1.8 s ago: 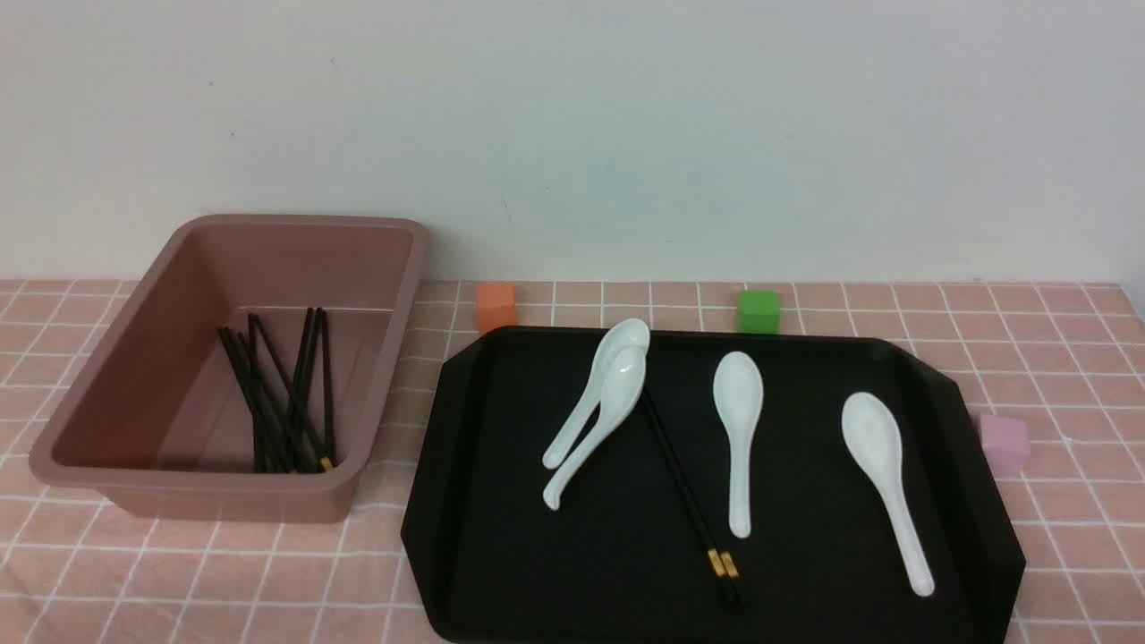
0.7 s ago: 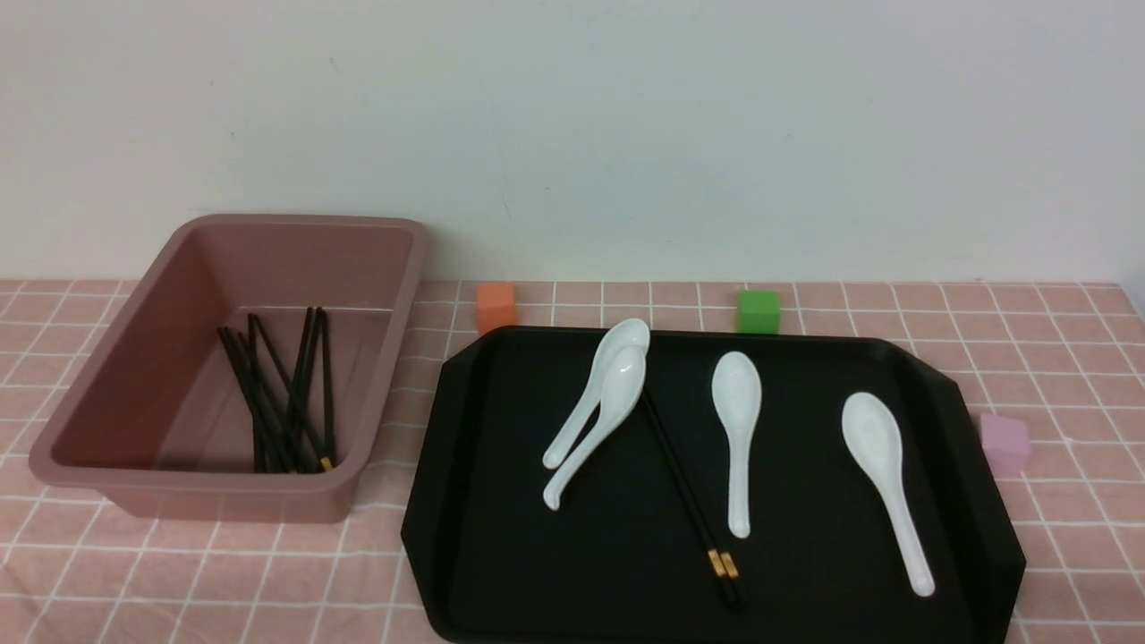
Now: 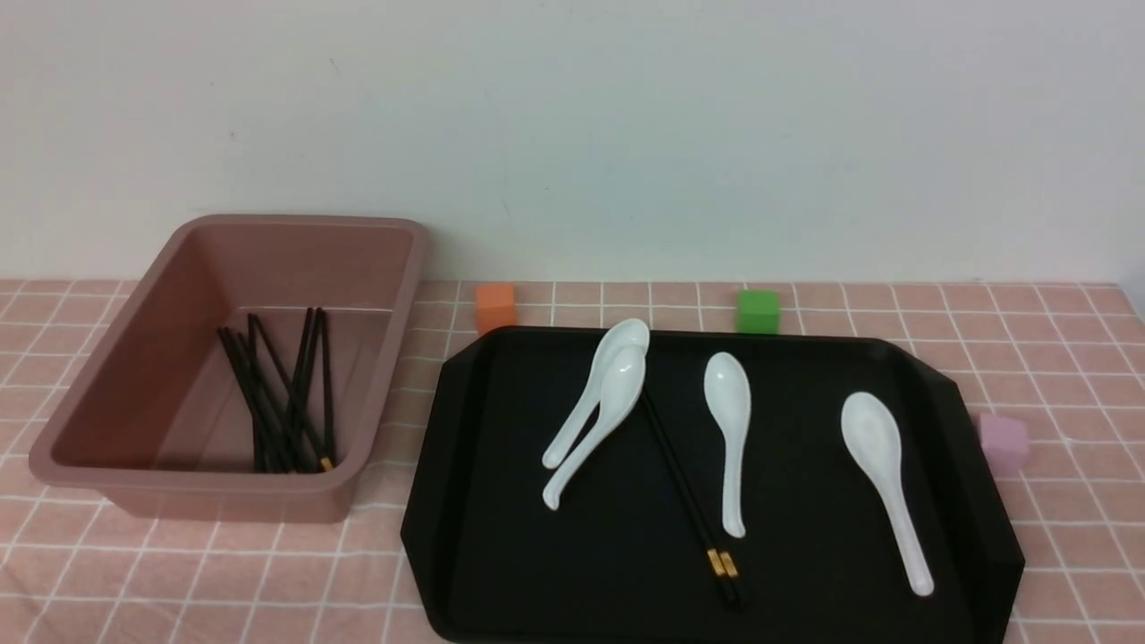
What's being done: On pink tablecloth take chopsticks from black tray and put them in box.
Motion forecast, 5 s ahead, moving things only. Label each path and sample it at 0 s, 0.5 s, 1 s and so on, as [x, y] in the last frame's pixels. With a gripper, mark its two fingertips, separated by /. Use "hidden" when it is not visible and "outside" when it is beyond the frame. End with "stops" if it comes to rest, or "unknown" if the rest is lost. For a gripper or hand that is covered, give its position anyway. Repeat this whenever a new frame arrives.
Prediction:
black chopsticks with gold bands: [689, 495] [689, 495] [689, 495] [689, 495] [689, 495] [691, 495] [697, 493] [739, 417] [652, 281] [302, 173] [279, 249]
white ceramic spoon: [730, 431] [730, 431] [730, 431] [730, 431] [734, 431] [744, 432] [749, 434] [743, 432] [741, 430] [753, 429] [751, 429]
robot's right gripper: outside [953, 545]/[971, 542] [716, 494]/[734, 485] [657, 515]/[703, 495] [673, 527]/[719, 508] [680, 522]/[720, 511] [697, 528]/[715, 522] [746, 490]/[766, 484] [682, 332]/[703, 328] [320, 233]/[342, 229] [291, 302]/[317, 296]

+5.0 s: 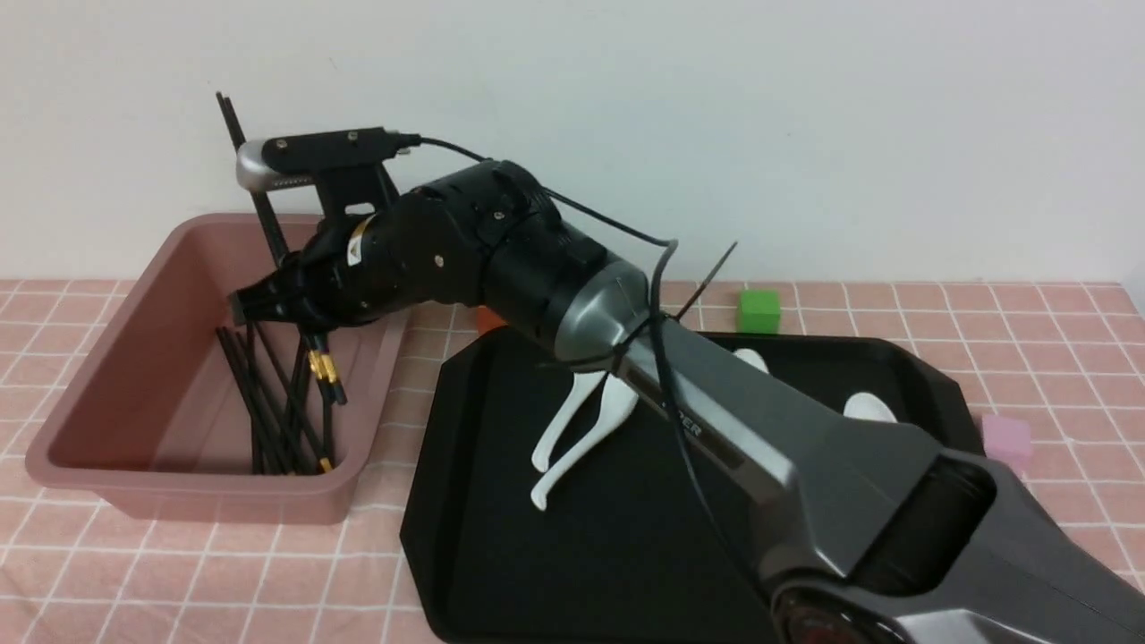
black chopsticks with gold bands: [279, 249] [297, 344] [306, 388] stops
robot's right gripper: [291, 302]/[317, 296] [335, 274]/[400, 258] [498, 80]/[498, 80] [801, 303]/[801, 303] [844, 316]/[845, 316] [1080, 517]/[1081, 517] outside outside stops

